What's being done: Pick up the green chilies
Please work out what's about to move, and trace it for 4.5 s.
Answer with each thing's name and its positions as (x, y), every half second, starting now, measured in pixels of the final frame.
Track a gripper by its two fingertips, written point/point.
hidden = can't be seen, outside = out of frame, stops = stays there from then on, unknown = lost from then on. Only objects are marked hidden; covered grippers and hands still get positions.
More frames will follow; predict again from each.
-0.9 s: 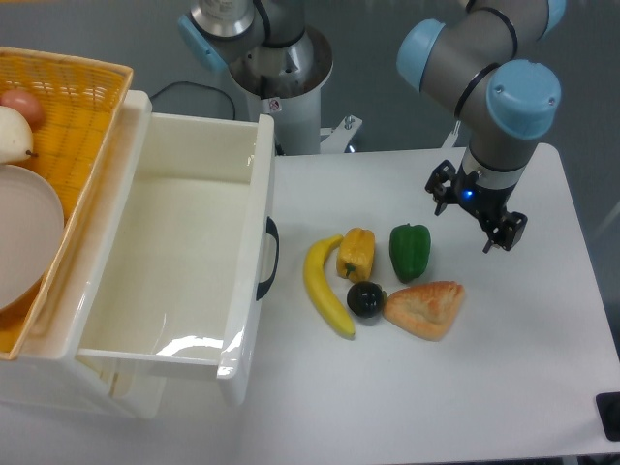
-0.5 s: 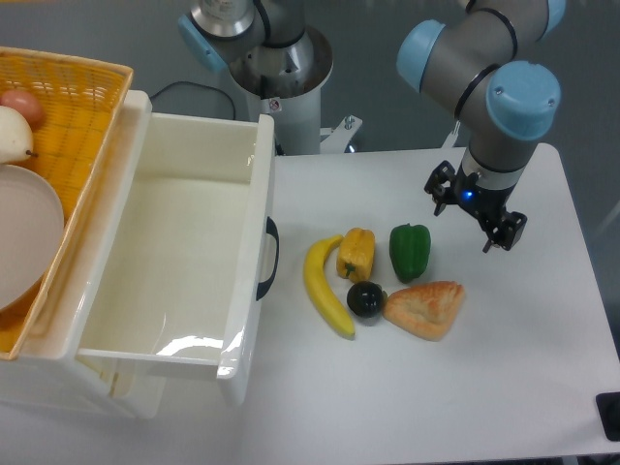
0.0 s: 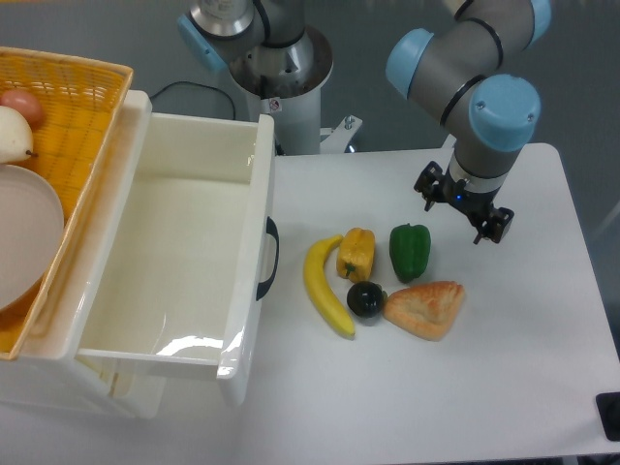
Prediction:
green pepper: (410, 252) (410, 252) (410, 252) (410, 252) (410, 252) (409, 253) (408, 254) (409, 257) (427, 259) (442, 256)
gripper: (479, 238)/(435, 208) (462, 233)/(417, 208) (451, 229)/(404, 214) (444, 233)/(396, 223) (440, 236)/(393, 226) (437, 238)/(392, 229) (430, 244)/(392, 235) (420, 243)/(405, 240) (437, 251)/(422, 248) (453, 245)/(437, 242)

